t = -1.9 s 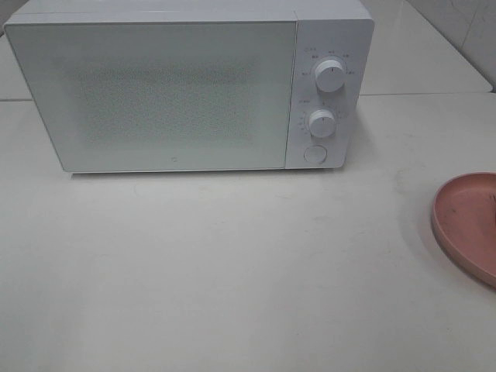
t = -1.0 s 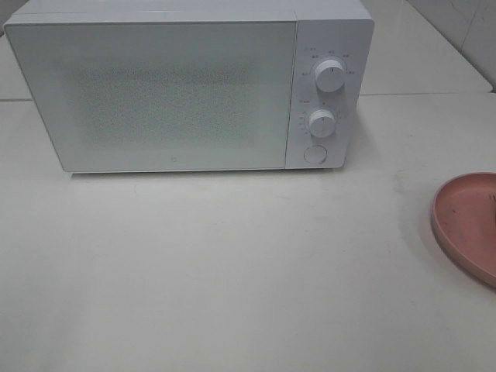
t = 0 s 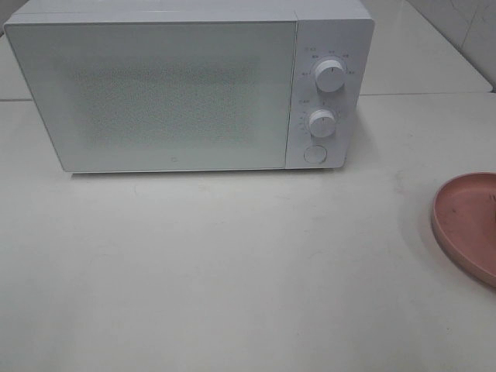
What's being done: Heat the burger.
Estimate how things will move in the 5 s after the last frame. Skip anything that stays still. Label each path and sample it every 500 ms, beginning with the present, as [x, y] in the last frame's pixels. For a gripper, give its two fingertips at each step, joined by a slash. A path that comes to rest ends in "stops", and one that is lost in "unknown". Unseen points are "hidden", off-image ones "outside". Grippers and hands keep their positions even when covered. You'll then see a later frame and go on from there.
black robot gripper: outside outside outside outside outside [367, 109]/[373, 109] [339, 128]/[344, 127] [332, 153]/[337, 152] [337, 153]/[342, 154] [345, 155]/[349, 158] [355, 162]/[357, 168]

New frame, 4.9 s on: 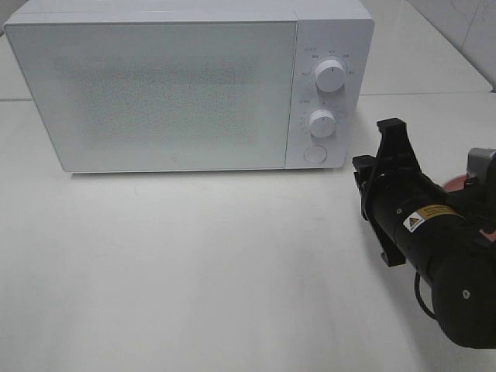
white microwave door: [160, 95] [160, 95] [160, 95] [160, 95] [160, 95] [160, 95] [160, 95] [153, 114] [127, 145] [98, 170] [95, 170]
black robot gripper: [356, 160]/[357, 166] [353, 171]/[354, 177] [337, 177]/[338, 184] [323, 169]/[323, 175] [314, 157]/[315, 162] [314, 153]/[315, 158] stops

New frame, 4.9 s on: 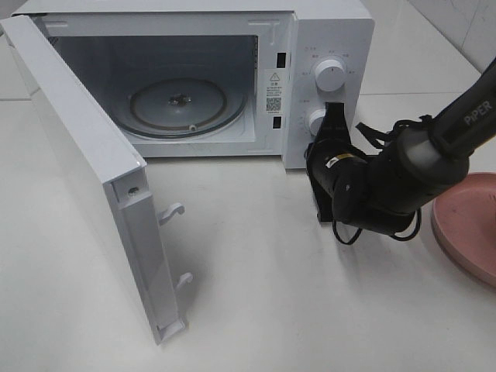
black robot gripper: [312, 150]/[312, 154] [309, 163]/[308, 170] [313, 192]/[315, 198] [378, 221]/[383, 224] [437, 231]/[456, 227] [441, 229]/[491, 215] [423, 238]/[485, 221] [410, 251]/[472, 233] [421, 256]/[458, 244] [440, 251]/[448, 248] [452, 251]/[459, 247]

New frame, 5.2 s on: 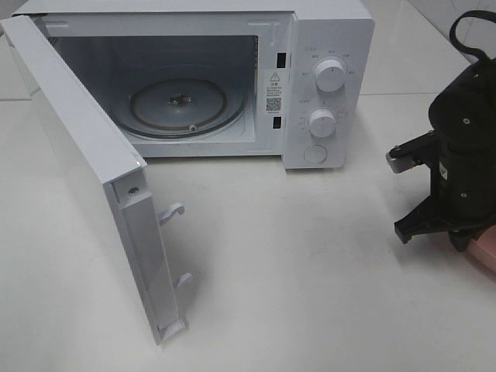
pink plate: [494, 225] [494, 220] hidden hidden [494, 220] [492, 222] [472, 227] [441, 228] [409, 223] [369, 225] [341, 223]
burger: hidden hidden hidden hidden hidden [494, 182] [482, 184] [448, 180] [406, 171] [356, 168] [324, 163]
black robot gripper: [460, 250]/[467, 246] [459, 247]/[467, 243] [472, 254]/[479, 250] [484, 261]/[491, 257] [477, 271]/[483, 265] [467, 282]/[471, 275] [451, 296]/[455, 288] [432, 301]/[435, 294] [413, 301]/[415, 293] [388, 306]/[389, 297] [376, 302]/[375, 293]

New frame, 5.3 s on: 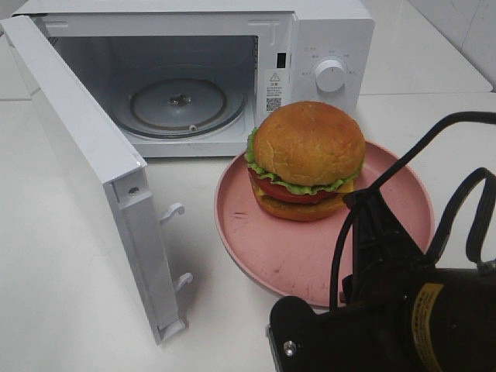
pink plate: [325, 222] [327, 194] [310, 195] [303, 203] [291, 195] [279, 187] [265, 177] [243, 159] [209, 148] [191, 137] [179, 125]
burger: [305, 160] [300, 149] [280, 154] [274, 164] [263, 157] [252, 151] [240, 142] [222, 126] [192, 116] [176, 105] [167, 95]
black robot gripper: [369, 299]/[367, 290] [377, 261]/[374, 252] [371, 253]/[367, 245] [369, 253]/[366, 245] [357, 242]/[354, 234] [345, 231]/[343, 223] [330, 218]/[327, 210] [301, 200]/[298, 192] [261, 186]/[259, 179] [236, 172]/[234, 165] [221, 158]/[219, 152]

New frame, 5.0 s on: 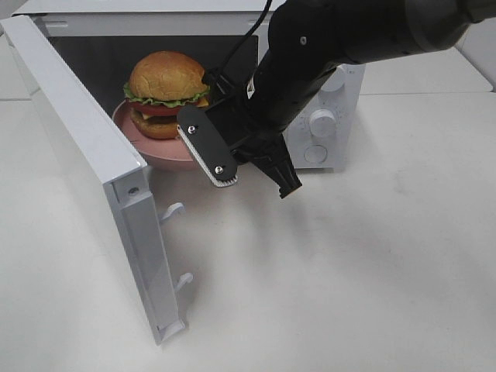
pink plate: [179, 125] [173, 114] [167, 104] [165, 98] [169, 97] [172, 97] stops
burger: [167, 95] [162, 84] [157, 74] [156, 68] [160, 69] [164, 69] [166, 70] stops
black robot gripper: [221, 158]/[219, 152] [212, 145]/[210, 139] [202, 132]/[201, 126] [197, 124]/[196, 118] [198, 124]/[196, 118] [198, 124]/[197, 118] [204, 132]/[204, 115] [214, 145]/[215, 112] [223, 158]/[226, 108] [245, 169]/[249, 112] [263, 176]/[268, 117]

